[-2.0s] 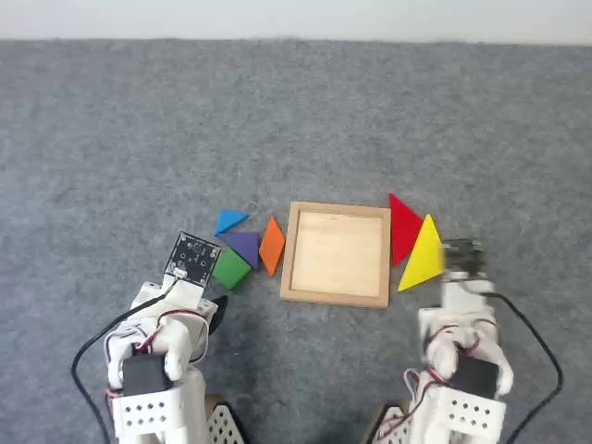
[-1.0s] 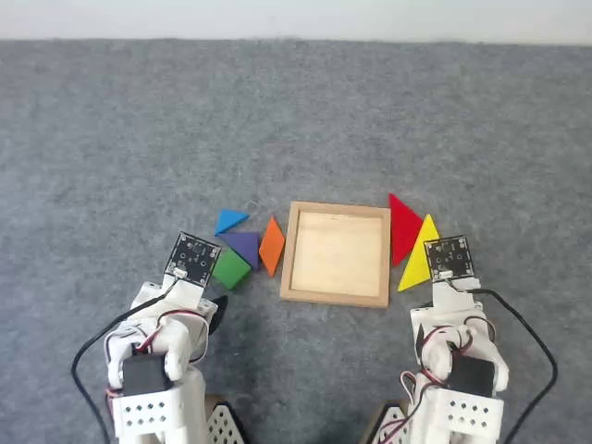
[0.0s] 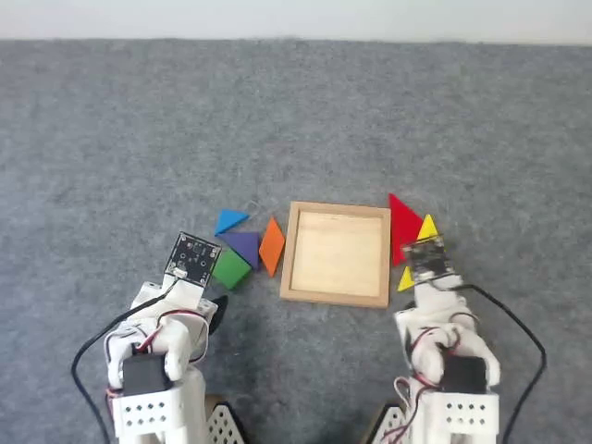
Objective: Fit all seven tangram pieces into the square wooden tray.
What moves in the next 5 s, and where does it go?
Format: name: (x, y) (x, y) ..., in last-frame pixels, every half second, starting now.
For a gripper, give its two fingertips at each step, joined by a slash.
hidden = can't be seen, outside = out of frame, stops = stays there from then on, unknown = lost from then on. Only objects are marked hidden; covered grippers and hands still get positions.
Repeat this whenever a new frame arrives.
large yellow triangle: (424, 259) (424, 259) (424, 259) (424, 259) (424, 259) (424, 259) (424, 263) (423, 276) (418, 294) stops
right gripper: (427, 318)/(438, 315) (440, 312)/(451, 309) (448, 288)/(459, 285) (423, 234)/(438, 231) (417, 238)/(436, 236) (419, 247)/(439, 246) (418, 250)/(438, 249) (421, 250)/(439, 249) (424, 248)/(439, 248) (411, 273)/(426, 271) (407, 288)/(423, 286)

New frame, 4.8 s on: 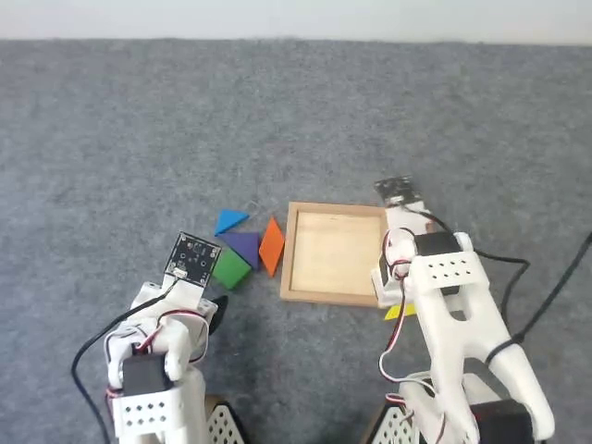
large yellow triangle: (418, 294) (423, 294) (428, 294) (433, 295) (438, 295) (440, 297) (442, 298) (444, 296) (447, 278) (450, 260) (446, 257)
right gripper: (403, 289)/(418, 285) (413, 287)/(431, 288) (421, 279)/(441, 284) (429, 271)/(450, 280) (437, 263)/(460, 276) (435, 271)/(461, 284) (433, 280)/(462, 291) (433, 283)/(463, 294) (435, 267)/(462, 277) (438, 250)/(462, 259) (438, 248)/(461, 254)

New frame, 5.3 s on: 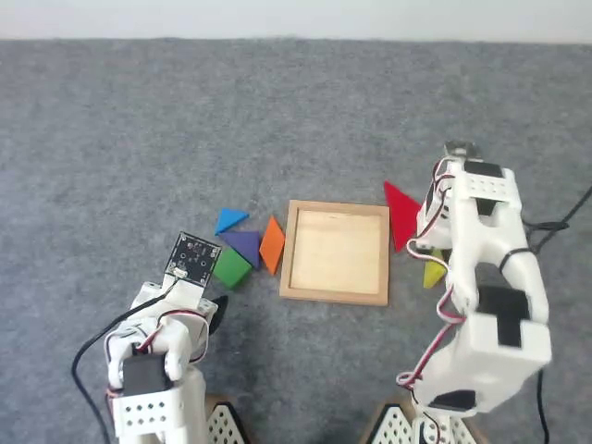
large yellow triangle: (442, 257) (375, 233) (360, 236) (364, 234) (369, 231) (345, 238) (325, 254) (324, 253) (306, 245) (300, 241) (307, 244)
right gripper: (438, 248)/(460, 253) (362, 233)/(383, 224) (349, 239)/(370, 228) (353, 237)/(375, 227) (358, 235)/(379, 226) (338, 244)/(359, 234) (323, 255)/(344, 241) (350, 262)/(370, 252) (330, 254)/(348, 243) (331, 260)/(347, 250) (360, 255)/(377, 246)

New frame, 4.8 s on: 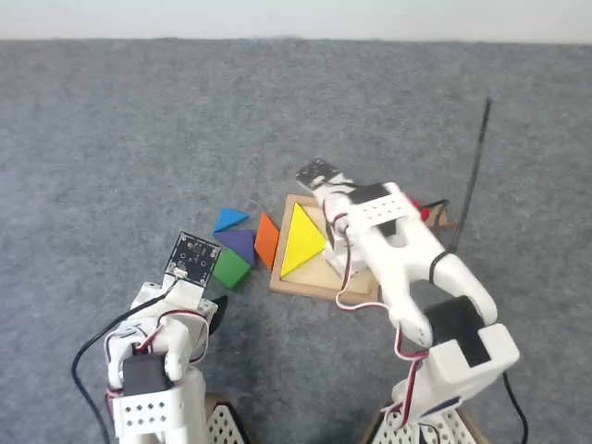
large yellow triangle: (301, 241) (316, 249) (323, 253) (320, 253) (317, 256) stops
large red triangle: (405, 214) hidden (411, 215) (411, 217) (412, 218) (413, 218) (413, 218) (417, 213) (394, 222) (370, 231) (375, 241)
square wooden tray: (329, 250) (346, 252) (353, 253) (350, 255) (346, 260) stops
right gripper: (350, 266)/(366, 256) (375, 238)/(393, 230) (395, 212)/(417, 207) (397, 205)/(424, 202) (399, 211)/(423, 206) (400, 212)/(421, 207) (401, 212)/(421, 207) (403, 204)/(423, 200) (378, 212)/(397, 206) (352, 220)/(372, 213) (364, 230)/(384, 228)

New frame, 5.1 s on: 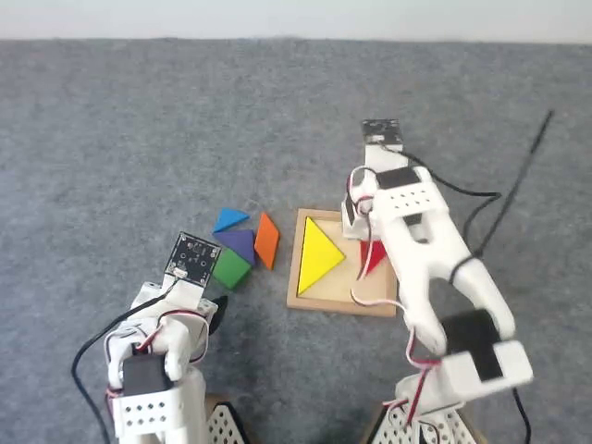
large red triangle: (373, 242) (346, 231) (339, 231) (340, 231) (344, 218) (348, 214) (338, 208) (324, 196) (327, 197) stops
right gripper: (364, 231)/(384, 231) (336, 217)/(354, 226) (330, 217)/(347, 227) (328, 219)/(347, 216) (327, 221)/(344, 210) (330, 217)/(348, 206) (324, 206)/(343, 198) (314, 190)/(335, 186) (314, 196)/(334, 192) (314, 195)/(335, 191) (314, 189)/(336, 185)

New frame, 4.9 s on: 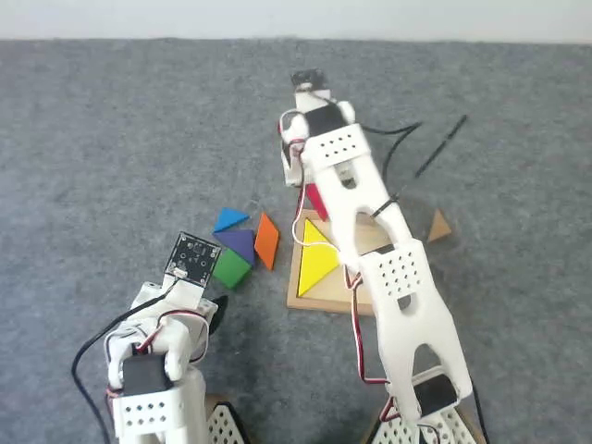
large red triangle: (328, 194) (328, 194) (327, 193) (333, 204) (343, 217) (347, 223) (347, 224) (347, 225) (350, 235) (355, 250) (357, 256)
square wooden tray: (345, 262) (345, 262) (345, 262) (345, 262) (345, 262) (345, 262) (345, 262) (345, 262) (345, 262) (345, 271) (345, 276)
right gripper: (314, 190)/(337, 186) (313, 188)/(336, 184) (312, 186)/(335, 182) (317, 194)/(339, 189) (321, 199)/(340, 193) (321, 200)/(337, 192) (327, 214)/(342, 206) (331, 221)/(344, 213) (333, 225)/(346, 218) (351, 249)/(364, 241) (346, 268)/(358, 259)

